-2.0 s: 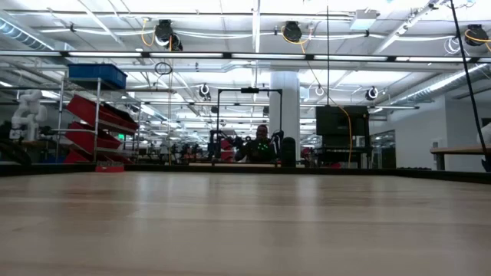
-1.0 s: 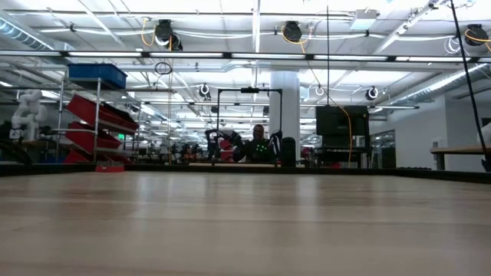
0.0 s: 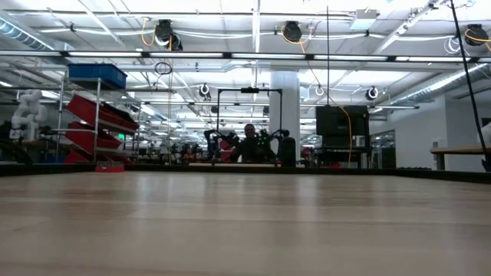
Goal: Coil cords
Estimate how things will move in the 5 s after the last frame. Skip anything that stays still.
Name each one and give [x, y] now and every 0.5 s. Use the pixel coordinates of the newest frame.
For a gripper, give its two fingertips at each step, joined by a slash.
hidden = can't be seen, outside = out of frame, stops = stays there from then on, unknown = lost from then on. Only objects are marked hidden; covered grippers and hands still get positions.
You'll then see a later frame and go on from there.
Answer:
black spool of cord: hidden [237, 3] [234, 6] [232, 10] [226, 18] [222, 49] [234, 108] [238, 148] [241, 156] [247, 156] [248, 158]
left gripper: outside outside outside outside outside [193, 32]/[199, 29] [198, 100]/[205, 96] [197, 136]/[204, 132] [207, 138]/[213, 134] [162, 73]/[169, 69] outside
right gripper: outside outside outside outside [256, 8]/[252, 6] [250, 36]/[246, 34] [255, 89]/[250, 85] [259, 129]/[254, 123] [262, 136]/[257, 131] [268, 136]/[262, 130] [266, 138]/[260, 133]

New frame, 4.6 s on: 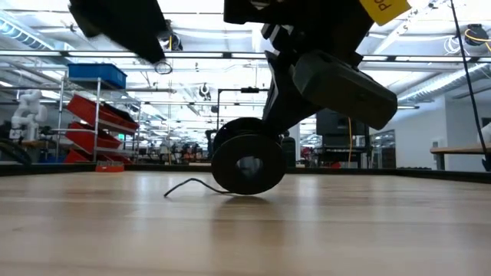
black spool of cord: [248, 156] [248, 158] [238, 159] [228, 160] [218, 167] [208, 183] [207, 184] [207, 183] [206, 179] [195, 176] [194, 175]
right gripper: [269, 136]/[262, 130] [265, 138]/[259, 133] [258, 147]/[254, 139] [252, 160]/[251, 146] [256, 165]/[255, 147] [275, 156]/[266, 140] [234, 149]/[226, 140] [195, 161]/[189, 157] [210, 169]/[206, 165] [214, 169]/[209, 165] outside

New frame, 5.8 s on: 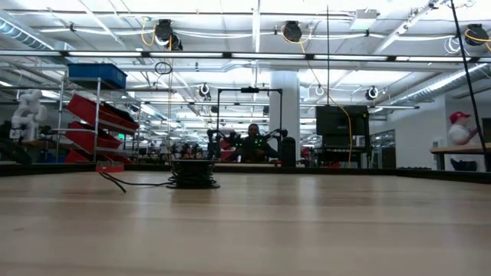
left gripper: outside outside [180, 27]/[180, 23] [163, 39]/[163, 34] [146, 50]/[146, 46] [135, 56]/[135, 52] [129, 54]/[129, 50] [121, 52]/[121, 47] [114, 53]/[114, 48] stops
right gripper: outside [391, 18]/[394, 10] [384, 69]/[387, 59] [383, 75]/[386, 67] [382, 82]/[385, 74] [385, 85]/[387, 79] [393, 80]/[395, 74] [398, 69]/[401, 63] [399, 66]/[402, 60] [401, 61]/[403, 55] [394, 65]/[396, 60]

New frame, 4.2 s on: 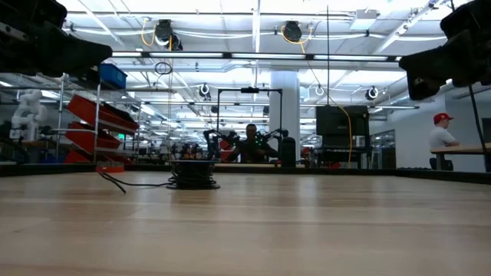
left gripper: [111, 54]/[111, 49] [112, 54]/[112, 49] [113, 54]/[113, 50] [113, 59]/[113, 55] [114, 64]/[114, 60] stops
right gripper: [400, 65]/[402, 59] [401, 59]/[404, 53] [390, 70]/[391, 64] stops

